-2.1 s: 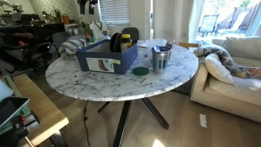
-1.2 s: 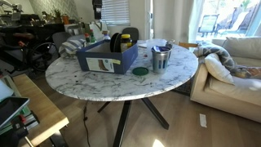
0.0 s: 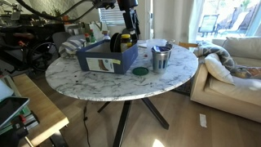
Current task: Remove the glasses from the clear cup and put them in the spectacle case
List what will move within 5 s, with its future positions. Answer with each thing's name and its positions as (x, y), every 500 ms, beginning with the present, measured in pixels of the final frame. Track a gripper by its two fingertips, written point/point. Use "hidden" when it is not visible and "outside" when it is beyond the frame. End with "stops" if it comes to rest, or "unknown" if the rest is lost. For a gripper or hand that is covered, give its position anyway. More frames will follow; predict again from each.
gripper: (135, 40)/(138, 35) (138, 44)/(143, 40) (156, 38)/(164, 32) (157, 35)/(167, 29) (154, 34)/(165, 28) (153, 39)/(160, 37) (154, 46)/(160, 43) (157, 47)/(163, 45) (160, 50)/(163, 48) (164, 38)/(164, 38) (159, 30)/(162, 27)

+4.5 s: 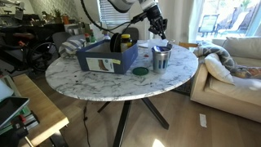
gripper: (164, 40)/(164, 40) (160, 30)/(162, 28) (152, 33)/(158, 29) (152, 33)/(158, 30) (153, 43)/(157, 40) (156, 47)/(161, 44) (159, 48)/(163, 44) (160, 48)/(162, 46) (158, 47)/(159, 47) (150, 40)/(150, 40) (149, 41)/(150, 40)

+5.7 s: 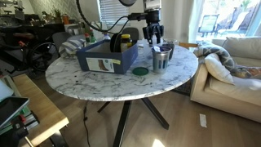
white-framed glasses: hidden hidden hidden hidden (160, 31) (158, 17) (148, 4) hidden hidden hidden (100, 13)
gripper: (151, 47)/(159, 45) (154, 47)/(160, 46) (154, 49)/(158, 48) (156, 49)/(157, 48) (161, 30)/(163, 29) (158, 8)/(159, 8) outside outside outside outside outside

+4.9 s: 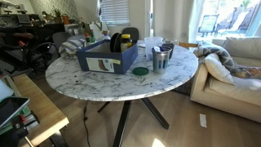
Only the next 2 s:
white-framed glasses: (98, 8) (106, 28) (111, 40) (115, 45) (116, 45)
gripper: outside (97, 17)/(98, 17) (107, 31)/(108, 31) (109, 35)/(110, 33) (107, 15)/(108, 8)

